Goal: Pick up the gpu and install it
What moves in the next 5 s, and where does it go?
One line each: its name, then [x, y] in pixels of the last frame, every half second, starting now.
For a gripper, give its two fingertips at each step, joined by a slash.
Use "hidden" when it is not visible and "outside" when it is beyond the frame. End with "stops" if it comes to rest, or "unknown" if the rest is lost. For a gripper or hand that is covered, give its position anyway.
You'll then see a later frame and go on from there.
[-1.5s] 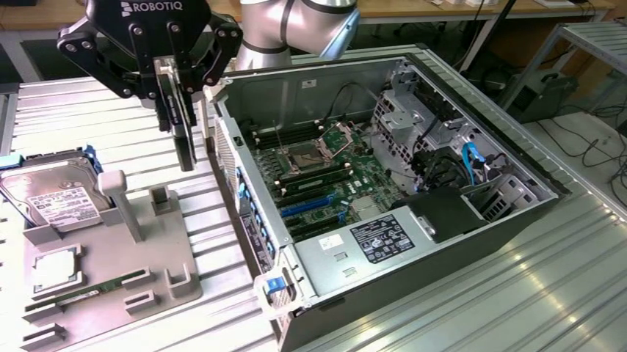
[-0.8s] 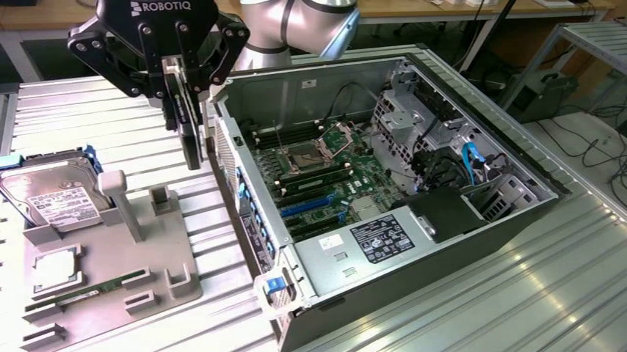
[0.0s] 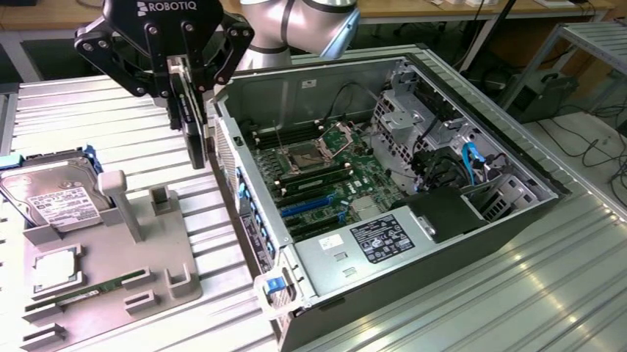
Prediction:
graphics card: [191, 111] [195, 111] [200, 110] [204, 110] [213, 108] [220, 107] [225, 107] [230, 106] [235, 105] [239, 105] [245, 104]
gripper: [200, 120]/[181, 123] [203, 119]/[185, 123] [208, 118]/[190, 122] [213, 118]/[195, 121] [220, 116]/[202, 120] [225, 116]/[207, 119] [230, 115]/[212, 118] [234, 114]/[216, 117] [237, 114]/[220, 117] [243, 112]/[226, 116] [248, 112]/[231, 115]

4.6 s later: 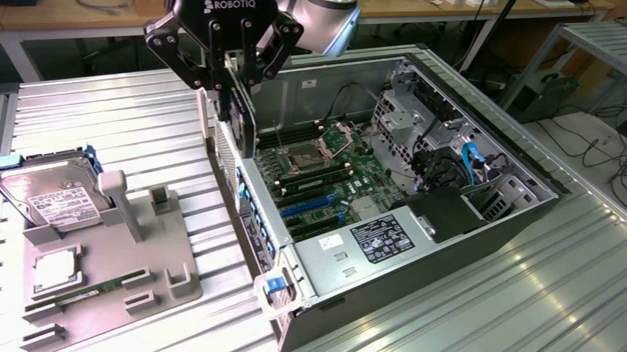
graphics card: [240, 105] [246, 104] [252, 103] [257, 103] [263, 102] [269, 101] [273, 100] [278, 99] [281, 99] [286, 98] [290, 97]
gripper: [244, 112]/[227, 115] [249, 112]/[232, 115] [254, 111]/[238, 114] [261, 109]/[245, 112] [266, 109]/[250, 112] [270, 108]/[254, 111] [274, 107]/[258, 110] [277, 107]/[262, 110] [282, 106]/[266, 109] [286, 105]/[270, 108] [289, 105]/[274, 108]

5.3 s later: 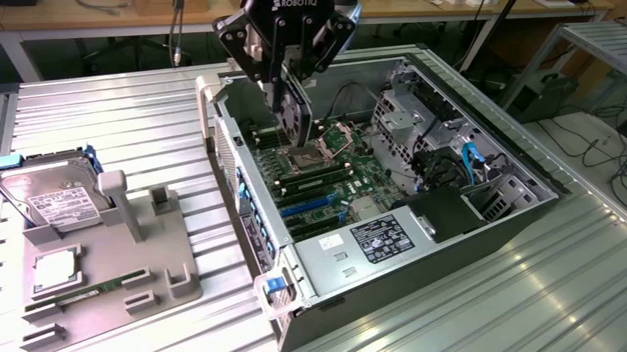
graphics card: [293, 97] [297, 96] [301, 96] [305, 95] [309, 95] [315, 94] [322, 93] [327, 92] [331, 92] [335, 91] [340, 90]
gripper: [291, 104]/[276, 107] [295, 104]/[280, 107] [299, 103]/[285, 106] [304, 103]/[289, 105] [309, 102]/[294, 104] [316, 101]/[302, 103] [320, 100]/[306, 103] [325, 99]/[311, 102] [328, 99]/[315, 101] [332, 98]/[318, 101] [336, 98]/[322, 100]

